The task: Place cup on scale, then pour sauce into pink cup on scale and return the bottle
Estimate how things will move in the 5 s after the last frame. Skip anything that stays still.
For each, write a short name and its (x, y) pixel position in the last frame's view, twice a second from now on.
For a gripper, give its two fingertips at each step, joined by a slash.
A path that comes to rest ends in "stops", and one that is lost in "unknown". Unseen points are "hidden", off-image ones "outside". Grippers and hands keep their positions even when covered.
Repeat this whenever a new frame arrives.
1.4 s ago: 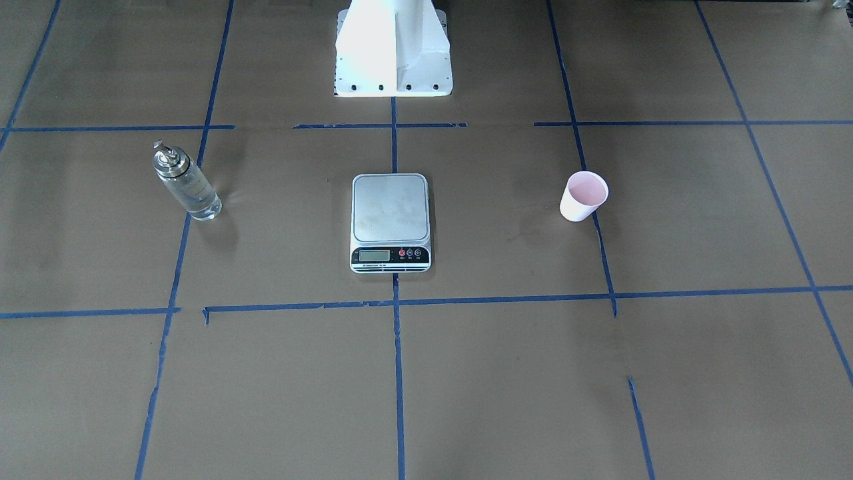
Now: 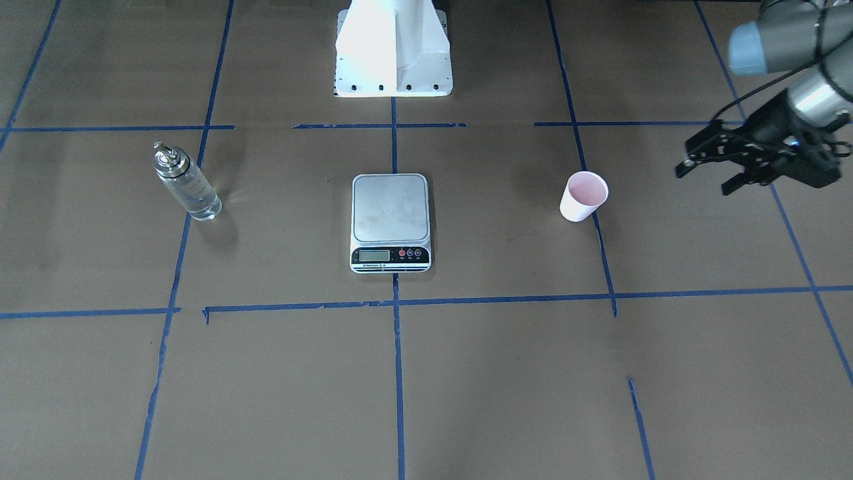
pink cup: (582, 195) (582, 195) (582, 195) (580, 193) (576, 189) (512, 188) (425, 188) (394, 185) (383, 187) (386, 191) (388, 195)
robot's left gripper: (732, 191)/(689, 174) (631, 186)/(590, 174) (629, 187)/(588, 180) (621, 190)/(584, 185) (596, 192)/(583, 190) (558, 189)/(556, 189) (448, 183)/(446, 183) (403, 178)/(401, 178) (402, 181)/(400, 181) (403, 187)/(401, 187) (407, 187)/(401, 188)

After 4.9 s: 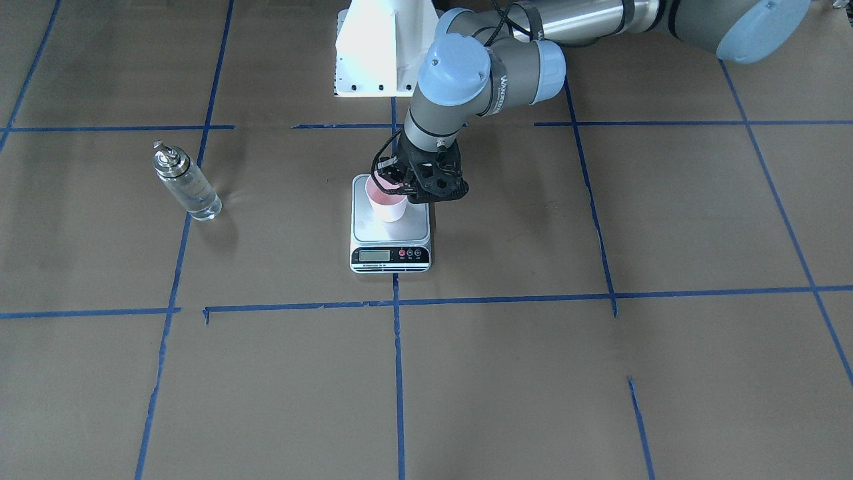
robot's left gripper: (408, 188)/(403, 188) (412, 179)/(386, 179) (445, 194)/(409, 194) (463, 195)/(426, 195) (484, 202)/(447, 204) (491, 205)/(454, 207) (535, 224)/(495, 223) (556, 237)/(515, 235) (584, 247)/(541, 245) stops
robot's right gripper: outside outside (54, 162)/(9, 185) (125, 97)/(80, 124) (163, 89)/(115, 110) (217, 98)/(171, 112) (225, 114)/(179, 122) (214, 130)/(164, 136) (199, 141)/(149, 147) (203, 148)/(154, 154) (203, 155)/(155, 160)

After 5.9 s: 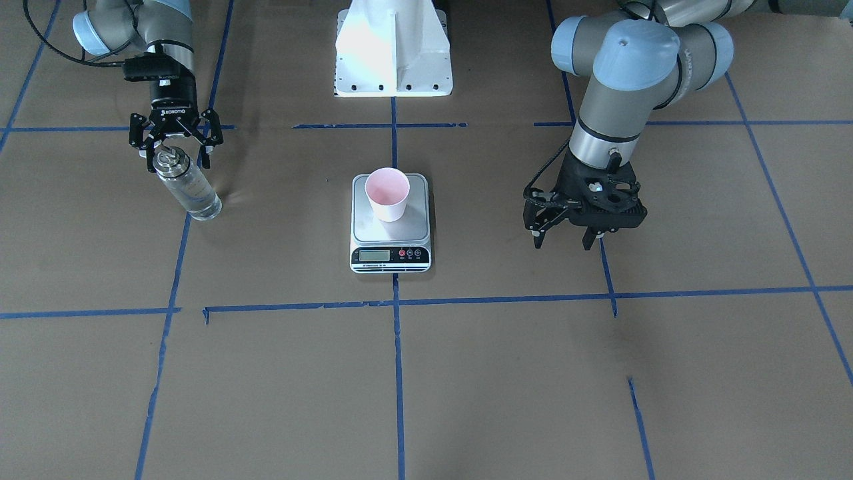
clear bottle with metal spout: (187, 183) (187, 183) (187, 183) (187, 183) (188, 185) (192, 186) (209, 179) (236, 184) (263, 190) (286, 195) (284, 200)
robot's left gripper: (584, 246)/(539, 244) (583, 245)/(538, 243) (585, 245)/(539, 243) (585, 244)/(539, 243) (584, 244)/(538, 242) (582, 243)/(535, 242) (579, 240)/(533, 239) (580, 235)/(534, 233) (584, 233)/(537, 230) (605, 235)/(556, 231) (646, 239)/(594, 235)
robot's right gripper: (204, 168)/(155, 171) (203, 175)/(153, 178) (223, 182)/(175, 185) (219, 189)/(170, 194) (216, 199)/(167, 204) (214, 204)/(177, 208) (232, 197)/(196, 203) (269, 208)/(231, 211) (297, 215)/(258, 217) (308, 220)/(270, 220) (303, 224)/(271, 222)

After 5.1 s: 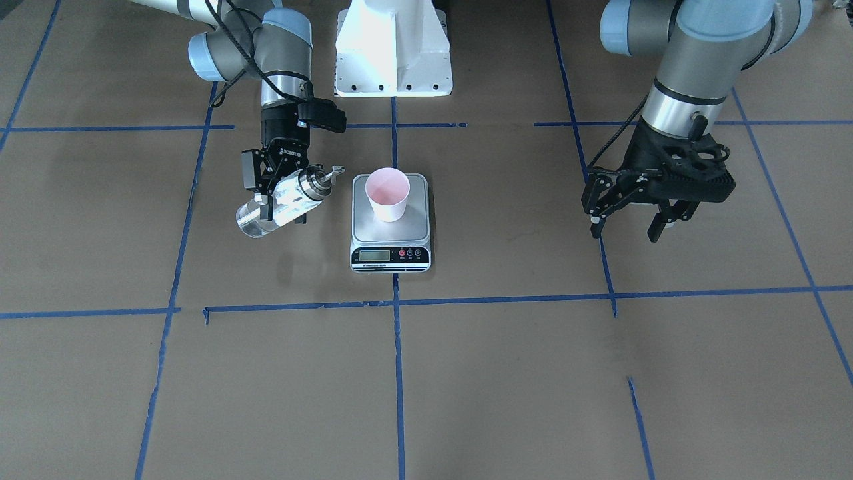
clear bottle with metal spout: (284, 201) (284, 200) (285, 198) (287, 195) (291, 191) (287, 186) (284, 181) (282, 181) (293, 173) (283, 171) (239, 179)
robot's right gripper: (299, 224)/(269, 221) (293, 220)/(269, 217) (294, 218)/(274, 215) (295, 216)/(280, 212) (292, 213)/(285, 208) (287, 212)/(285, 205) (284, 207)/(284, 200) (284, 206)/(279, 198) (296, 201)/(274, 193) (322, 187)/(286, 185) (296, 185)/(258, 185)

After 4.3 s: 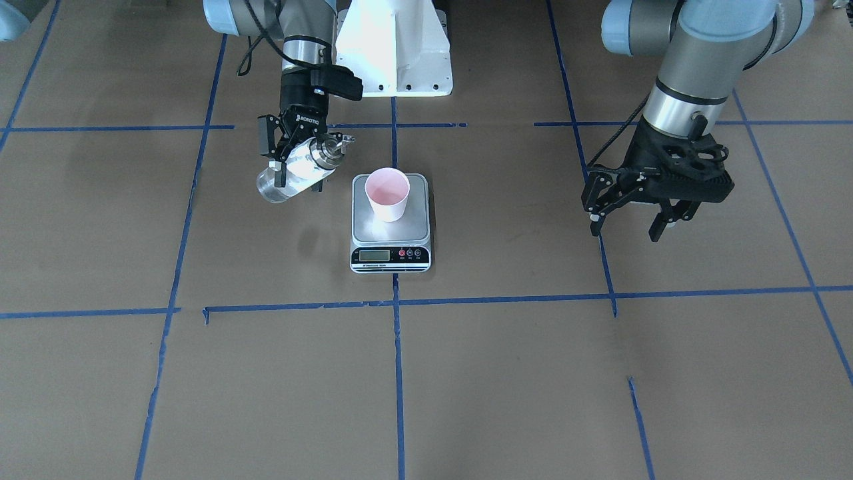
clear bottle with metal spout: (301, 168) (258, 176) (214, 184) (176, 192) (169, 201) (164, 208) (170, 206) (174, 205) stops
robot's right gripper: (313, 192)/(282, 188) (317, 185)/(279, 185) (247, 190)/(212, 192) (197, 214)/(163, 214) (184, 228)/(151, 227) (181, 230)/(148, 229) (187, 227)/(154, 226) (194, 224)/(160, 223) (208, 212)/(160, 212) (211, 197)/(163, 198) (190, 178)/(144, 183)

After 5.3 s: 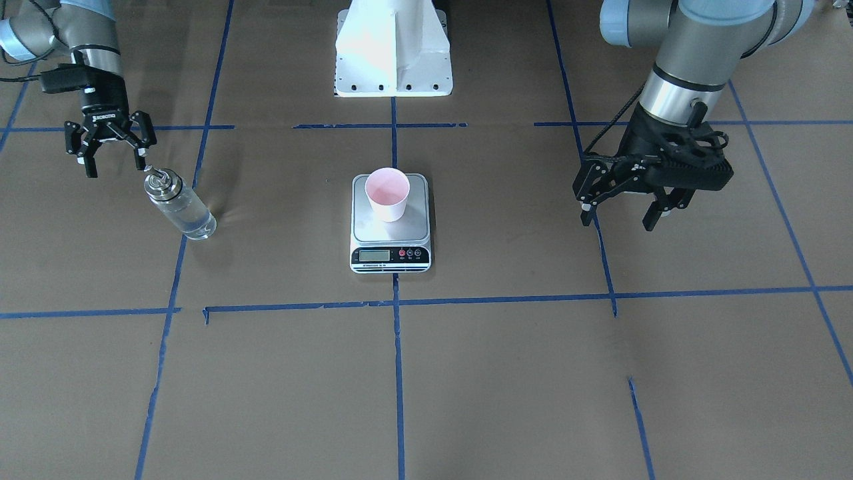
robot's left gripper: (645, 227)/(587, 222) (649, 228)/(591, 222) (744, 239)/(682, 226) outside outside outside outside outside stops
robot's right gripper: (143, 171)/(97, 177) (93, 172)/(47, 181) (49, 206)/outside outside outside outside outside outside outside stops

